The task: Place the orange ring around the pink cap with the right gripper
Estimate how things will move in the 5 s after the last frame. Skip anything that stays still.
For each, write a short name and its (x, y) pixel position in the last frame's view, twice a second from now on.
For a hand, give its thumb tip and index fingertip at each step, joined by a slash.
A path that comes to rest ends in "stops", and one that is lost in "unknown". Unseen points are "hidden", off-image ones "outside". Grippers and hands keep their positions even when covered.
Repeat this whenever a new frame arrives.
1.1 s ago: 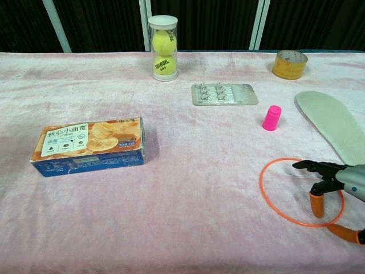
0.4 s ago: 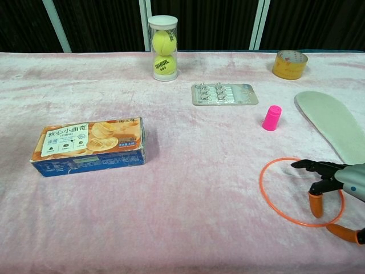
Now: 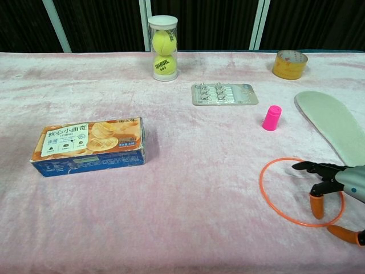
orange ring: (302, 192) (302, 192) (302, 192) (301, 192) (297, 192) (295, 193) (297, 176) (308, 134) (307, 103) (293, 107) (284, 120)
five-fingered robot hand: (328, 227)/(319, 217) (326, 227)/(322, 220) (325, 226)/(323, 223) (323, 226)/(322, 222) (322, 225)/(321, 222) (323, 224)/(321, 221) (325, 209)/(323, 206) (335, 164)/(332, 162) (329, 126)/(326, 124) (311, 124)/(309, 123) (306, 129)/(298, 125)

